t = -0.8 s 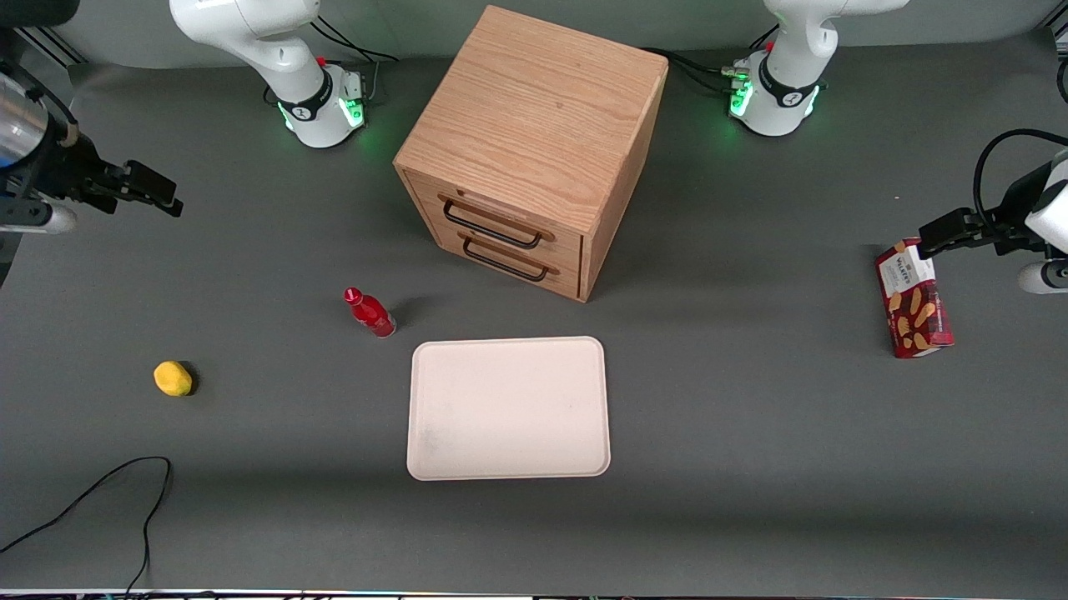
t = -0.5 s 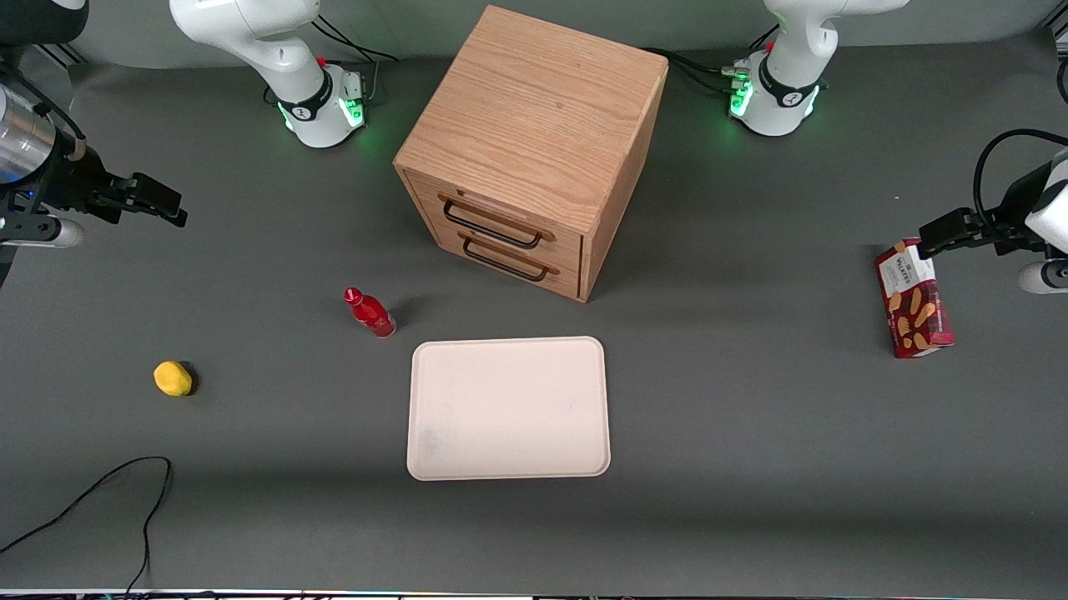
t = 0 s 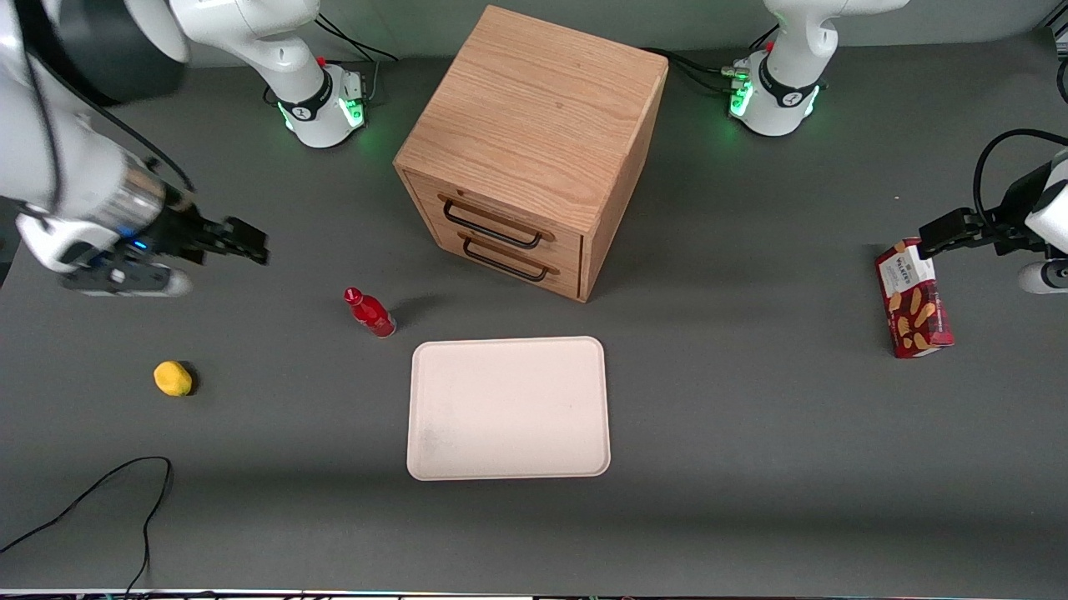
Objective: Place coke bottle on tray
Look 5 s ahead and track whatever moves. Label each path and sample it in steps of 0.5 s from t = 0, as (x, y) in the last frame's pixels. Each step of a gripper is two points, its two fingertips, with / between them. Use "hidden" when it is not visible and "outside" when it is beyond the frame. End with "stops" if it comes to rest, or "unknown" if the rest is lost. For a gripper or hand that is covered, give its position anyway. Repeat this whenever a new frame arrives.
red coke bottle: (370, 313) (370, 313) (370, 313) (370, 313) (370, 313) (366, 315) (342, 323) (322, 344) (319, 380) (375, 420) (422, 450)
gripper: (204, 258)/(263, 258) (280, 297)/(332, 295) (328, 296)/(375, 292) (334, 298)/(379, 294) (342, 303)/(378, 300) (351, 306)/(368, 304) (319, 311)/(338, 309) (270, 315)/(293, 313) (288, 369)/(311, 367) (350, 420)/(371, 417) (400, 443)/(419, 440)

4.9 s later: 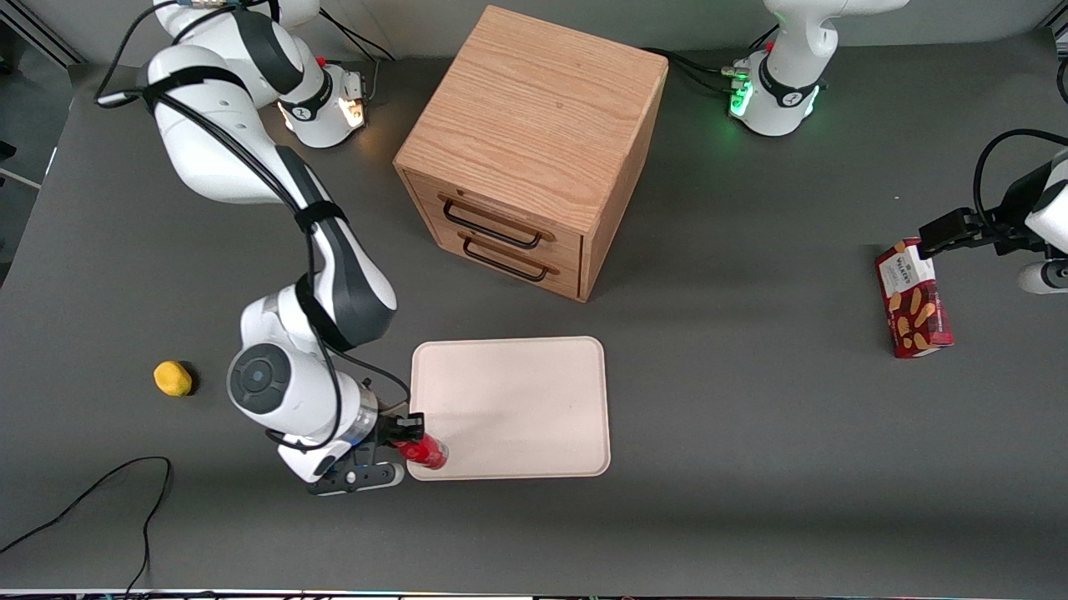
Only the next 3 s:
gripper: (398, 442)/(416, 439) (399, 445)/(424, 441) (389, 458)/(438, 452) (359, 442)/(415, 434) (283, 353)/(342, 348) (235, 267)/(289, 267) (192, 235)/(249, 238)

